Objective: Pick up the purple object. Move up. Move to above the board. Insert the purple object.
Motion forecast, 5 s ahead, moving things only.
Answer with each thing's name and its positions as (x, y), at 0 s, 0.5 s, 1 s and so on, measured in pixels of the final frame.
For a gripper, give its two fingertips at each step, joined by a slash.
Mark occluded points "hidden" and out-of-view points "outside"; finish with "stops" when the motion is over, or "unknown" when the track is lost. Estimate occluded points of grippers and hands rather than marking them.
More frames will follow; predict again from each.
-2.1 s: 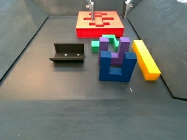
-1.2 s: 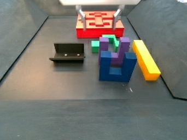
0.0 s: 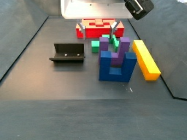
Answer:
purple U-shaped block: (114, 51) (114, 51) (112, 51) (109, 51) (108, 50) (108, 48) (108, 43) (110, 23) (113, 4) hidden hidden
gripper: (85, 38)/(109, 38) (86, 41)/(110, 41) (87, 45)/(110, 45) (93, 46)/(104, 46) (92, 45)/(102, 45) (92, 44)/(102, 44) (92, 39)/(102, 38) (91, 12)/(104, 12) outside outside outside

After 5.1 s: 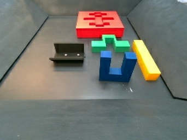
purple U-shaped block: hidden hidden hidden (93, 1) (95, 3) (97, 4) (97, 5) (98, 6) (98, 7) (98, 10) (98, 13)
gripper: outside outside outside outside outside outside outside outside outside (88, 3)/(94, 3) (88, 9)/(95, 9)

